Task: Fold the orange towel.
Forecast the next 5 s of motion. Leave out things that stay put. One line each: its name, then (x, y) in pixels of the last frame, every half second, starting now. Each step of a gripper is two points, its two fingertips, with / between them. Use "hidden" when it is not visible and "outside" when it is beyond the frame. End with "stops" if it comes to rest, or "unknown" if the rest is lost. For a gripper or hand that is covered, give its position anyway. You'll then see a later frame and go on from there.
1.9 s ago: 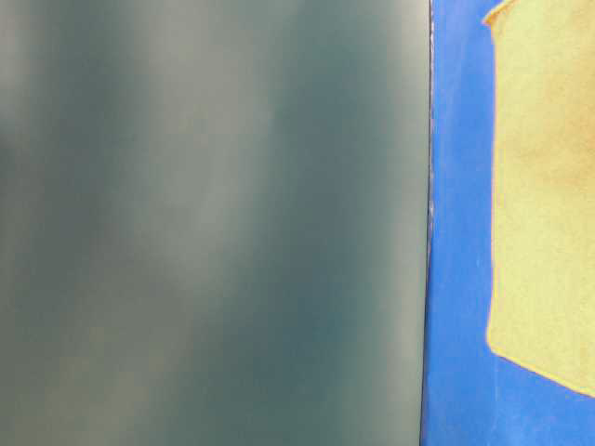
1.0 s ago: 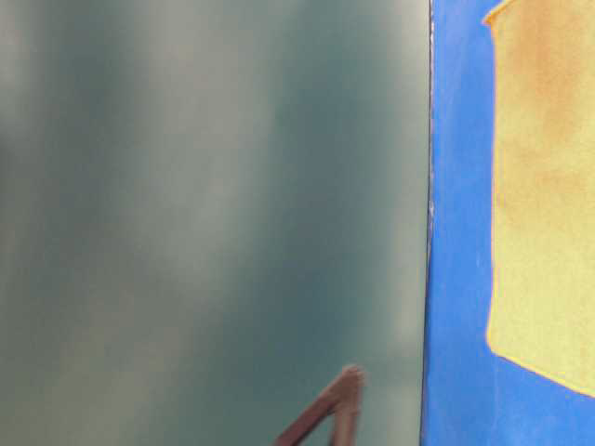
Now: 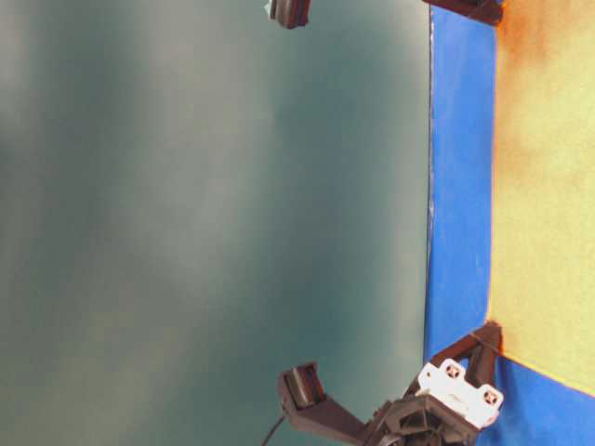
orange towel: (549, 190) (534, 191) (523, 191) (533, 193) (562, 201) (586, 206) (586, 206) (586, 206) (586, 206) (585, 206) (578, 203)
left gripper: (498, 324)/(493, 322) (468, 332)/(462, 330) (444, 336)/(437, 333) (436, 334)/(429, 330) outside outside outside (570, 404)/(546, 393) (573, 383)/(542, 370) (593, 375)/(581, 366) (592, 375)/(584, 370)
right gripper: (501, 20)/(496, 24) (466, 21)/(460, 25) (443, 17)/(437, 20) (441, 10)/(434, 14) outside outside outside outside outside outside outside

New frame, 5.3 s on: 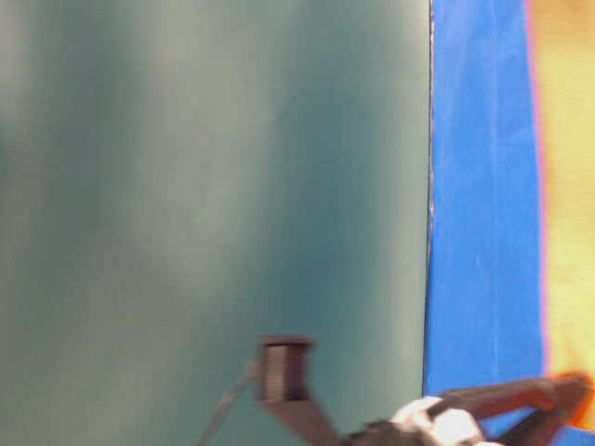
orange towel: (569, 202) (484, 212) (458, 172) (458, 126) (461, 67) (481, 49) (525, 79) (530, 116) (534, 133) (538, 149) (539, 156)
left gripper: (588, 379)/(577, 375) (410, 377)/(402, 371) (380, 281)/(370, 274) (383, 131)/(371, 124) (391, 29)/(379, 26) (452, 7)/(440, 6) (565, 20)/(552, 16) (593, 123)/(593, 120) (548, 203)/(537, 193) (502, 282)/(479, 265) (412, 362)/(392, 348)
right gripper: outside outside (342, 42)/(335, 46) (325, 101)/(319, 105) (330, 103)/(323, 106) (361, 100)/(354, 104) (394, 147)/(387, 151) (415, 173)/(407, 178) (395, 152)/(388, 157) (375, 131)/(368, 136) outside

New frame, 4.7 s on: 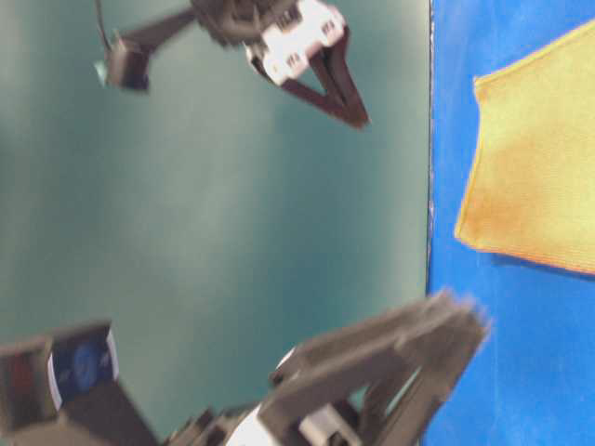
orange towel: (539, 156) (539, 156) (539, 156) (539, 156) (539, 156) (540, 156) (540, 156) (524, 158) (510, 159) (535, 152) (568, 147)
left gripper: (482, 316)/(454, 295) (360, 396)/(346, 388) (290, 428)/(283, 425) (340, 342)/(332, 337) (423, 247)/(416, 244) (460, 238)/(455, 235) (498, 230)/(493, 227) (460, 235)/(454, 232) (443, 249)/(435, 244) (514, 265)/(504, 261) (593, 278)/(584, 273)
right gripper: (366, 122)/(360, 126) outside outside outside (443, 60)/(437, 65) (473, 83)/(468, 87) (504, 106)/(498, 110) (469, 100)/(462, 104) (448, 87)/(441, 92) (512, 58)/(503, 64) (589, 34)/(581, 40)

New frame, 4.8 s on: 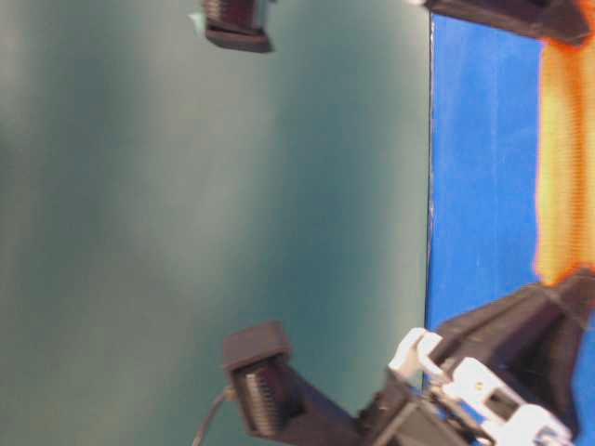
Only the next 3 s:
orange towel: (567, 144) (569, 152) stops
left gripper: (592, 274)/(581, 270) (593, 286)/(590, 276) (576, 297)/(544, 281) (373, 386)/(355, 378) outside outside outside
right gripper: (588, 35)/(577, 41) (592, 31)/(588, 39) (593, 16)/(566, 32) outside outside outside outside

